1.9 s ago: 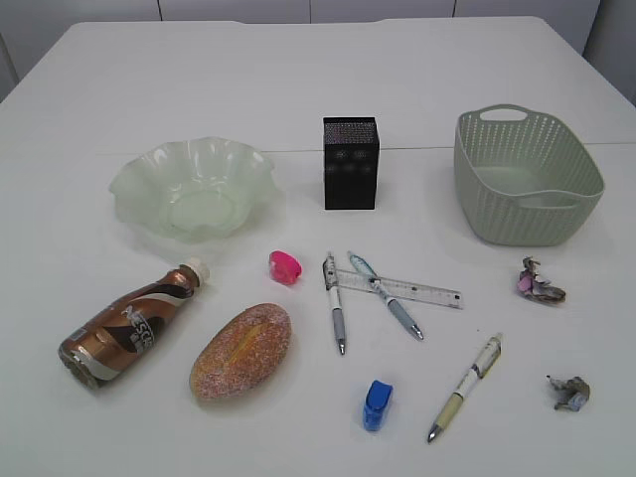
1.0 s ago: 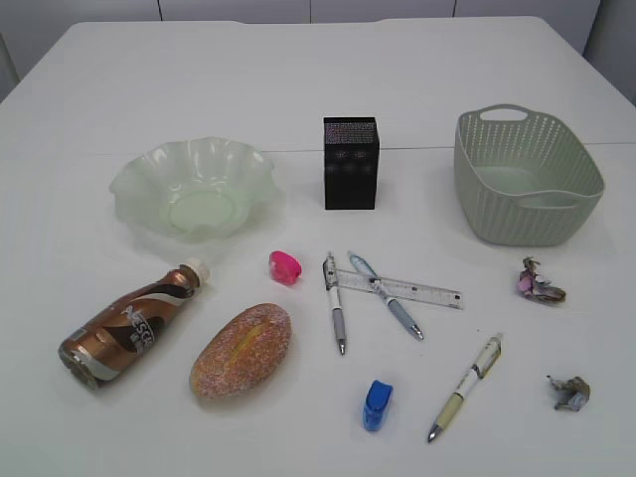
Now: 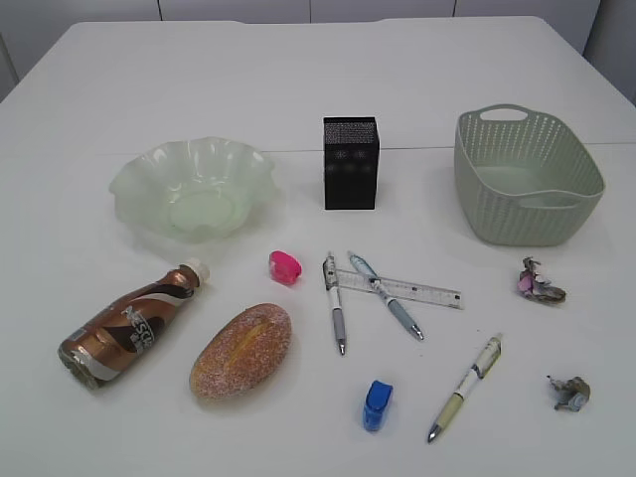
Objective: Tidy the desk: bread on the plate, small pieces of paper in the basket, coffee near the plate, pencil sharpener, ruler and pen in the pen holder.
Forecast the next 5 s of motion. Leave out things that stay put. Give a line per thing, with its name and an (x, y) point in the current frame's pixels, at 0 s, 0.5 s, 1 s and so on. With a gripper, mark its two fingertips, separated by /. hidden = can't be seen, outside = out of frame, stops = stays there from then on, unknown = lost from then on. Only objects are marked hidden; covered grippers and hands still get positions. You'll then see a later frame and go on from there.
robot's left gripper: outside outside outside outside (54, 176)/(102, 189) (117, 238)/(170, 262) (135, 257)/(186, 281) (148, 250)/(199, 273) (175, 284)/(224, 309) (223, 291)/(269, 317) (230, 319)/(275, 347)

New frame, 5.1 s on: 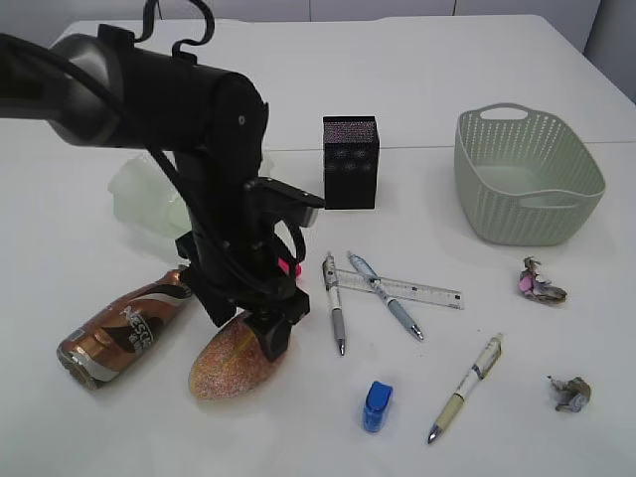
sugared bread roll: (240, 352) (239, 357) (233, 363) (221, 319) (225, 140) (168, 58) (193, 148) (197, 163) (197, 174) (211, 186) (211, 186)
robot's left gripper: (232, 324)/(277, 352) (238, 337)/(278, 362) (242, 349)/(255, 358) (225, 310)/(239, 317) (219, 120)/(235, 124) (165, 36)/(181, 39) (193, 133)/(207, 136) (191, 144)/(231, 153) (167, 147)/(214, 154) (154, 134)/(202, 141) (105, 147)/(161, 154)

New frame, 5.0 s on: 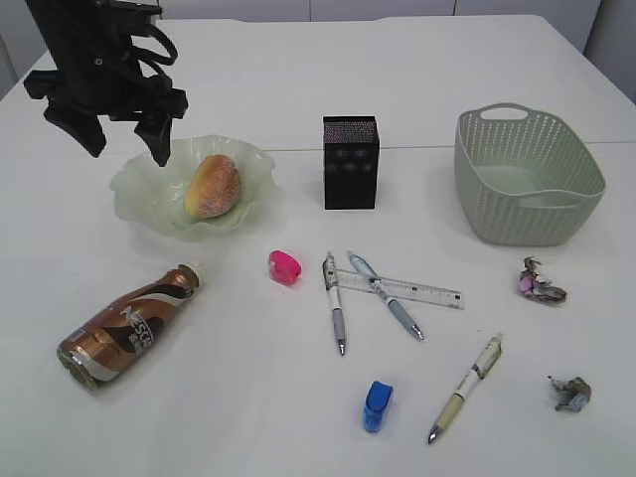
grey-blue crumpled paper: (570, 394) (570, 394) (570, 394) (570, 394) (570, 394) (570, 394) (570, 394) (570, 394) (570, 394) (579, 395) (570, 339)
robot's left gripper: (105, 147)/(161, 154) (100, 76)/(159, 73) outside/(36, 107) outside stops
robot's right gripper: outside outside outside (602, 354)/outside (543, 402)/(595, 390) (547, 394)/(597, 377) (541, 399)/(590, 382) (546, 395)/(594, 377) (547, 415)/(591, 398) (563, 408)/(573, 404) (558, 351)/(562, 350)

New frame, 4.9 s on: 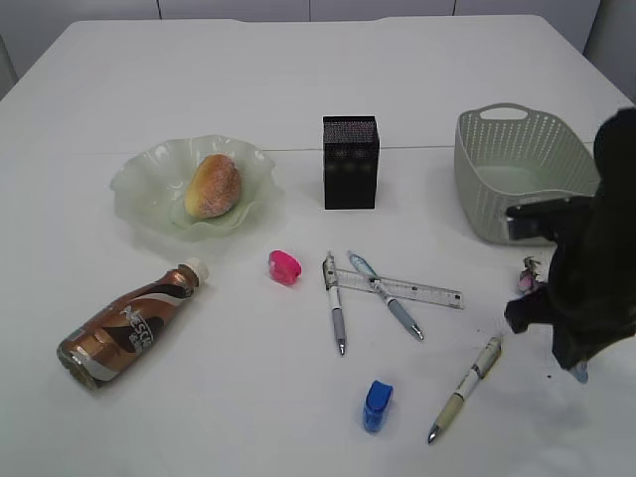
grey-blue crumpled paper: (574, 366) (549, 204) (546, 186) (543, 168) (532, 178) (520, 196) stops
robot's right gripper: (561, 371)/(565, 370) (534, 196)/(538, 195) (512, 118)/(515, 118) (537, 159)/(540, 159) (514, 156)/(544, 154) (514, 131)/(561, 129) (517, 106)/(567, 108) (536, 233)/(590, 233) (522, 287)/(567, 281) (519, 273)/(551, 260) (523, 270)/(548, 249)

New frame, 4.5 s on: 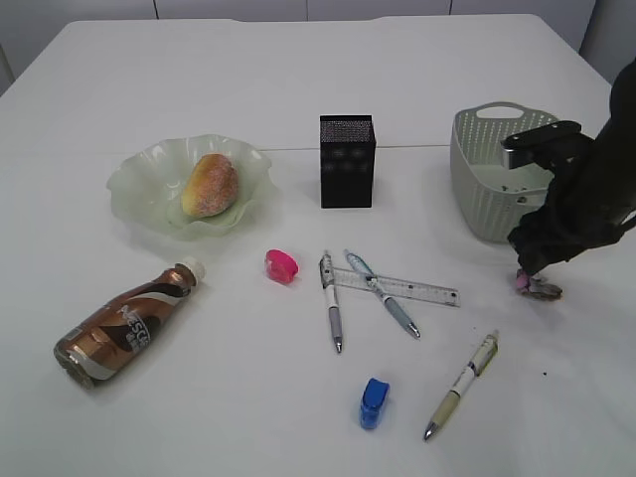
pink-grey crumpled paper: (541, 283) (541, 283) (541, 283) (541, 283) (541, 283) (541, 283) hidden hidden (541, 288) (545, 286) (557, 266)
robot's right gripper: (518, 273)/(551, 260) (524, 270)/(550, 250) (509, 286)/(525, 260) (523, 294)/(537, 266) (517, 282)/(538, 258) (513, 293)/(539, 267) (511, 301)/(536, 274) (509, 307)/(533, 281) (516, 300)/(525, 291) (526, 300)/(527, 299) (536, 293)/(537, 292)

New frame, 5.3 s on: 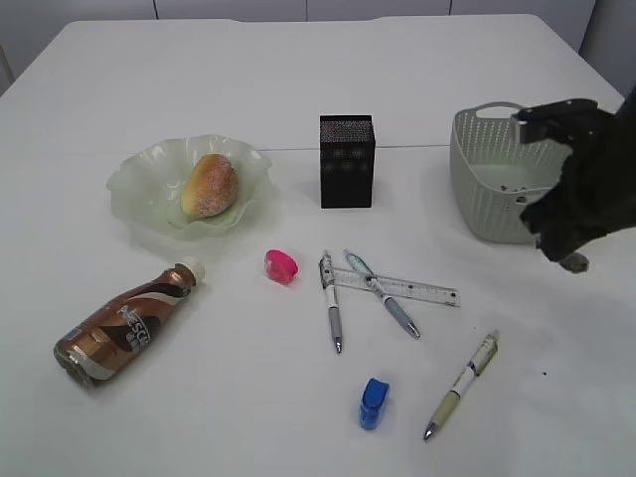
pink-grey crumpled paper: (564, 255) (560, 198) (555, 141) hidden hidden hidden hidden hidden hidden hidden hidden
robot's left gripper: outside outside outside outside outside outside/(37, 125) (12, 190)/(82, 203) (79, 257)/(134, 278) (127, 262)/(175, 286) (134, 291)/(178, 316) (135, 307)/(176, 332)
robot's right gripper: (543, 261)/(544, 261) (551, 114)/(552, 114) (541, 118)/(542, 118) (511, 126)/(561, 121) (550, 114)/(604, 109) (550, 122)/(606, 117) (584, 146)/outside outside outside outside outside

